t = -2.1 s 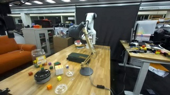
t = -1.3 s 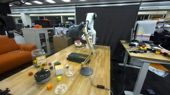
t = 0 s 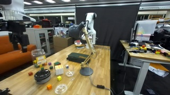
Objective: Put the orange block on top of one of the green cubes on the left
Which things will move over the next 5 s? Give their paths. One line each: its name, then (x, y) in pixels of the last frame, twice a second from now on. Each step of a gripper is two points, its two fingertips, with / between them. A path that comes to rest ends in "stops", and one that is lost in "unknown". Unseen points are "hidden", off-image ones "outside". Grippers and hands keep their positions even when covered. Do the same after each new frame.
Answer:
gripper: (25, 52)/(17, 49) (28, 52)/(20, 50) (30, 57)/(23, 55) (36, 68)/(29, 65) (37, 71)/(31, 67) (36, 75)/(29, 71) (42, 78)/(35, 74) (42, 79)/(35, 74) (46, 83)/(39, 78) (48, 87)/(42, 82) (49, 88)/(43, 83)

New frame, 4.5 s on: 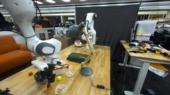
orange block: (49, 87) (49, 87) (50, 87) (50, 87) (49, 81) (45, 70) (41, 65) (41, 64) (42, 62) (43, 60) (44, 59)
gripper: (48, 87)/(42, 82) (49, 88)/(43, 83) (48, 90)/(45, 87) (48, 89)/(46, 88) (48, 85)/(46, 83) (44, 72)/(42, 71) (38, 66)/(37, 65) (39, 66)/(37, 65) (40, 62)/(39, 61) (42, 61)/(40, 61) (43, 61)/(41, 61)

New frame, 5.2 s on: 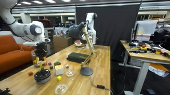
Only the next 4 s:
orange block: (44, 59) (46, 62) (48, 63) (50, 64) (51, 66) stops
gripper: (43, 61)/(41, 60) (46, 63)/(44, 63) (49, 65)/(47, 65) (50, 66)/(48, 66) (51, 67)/(49, 66) (51, 67)/(49, 67) (51, 67)/(48, 67) (53, 66)/(46, 65) (53, 66)/(45, 65)

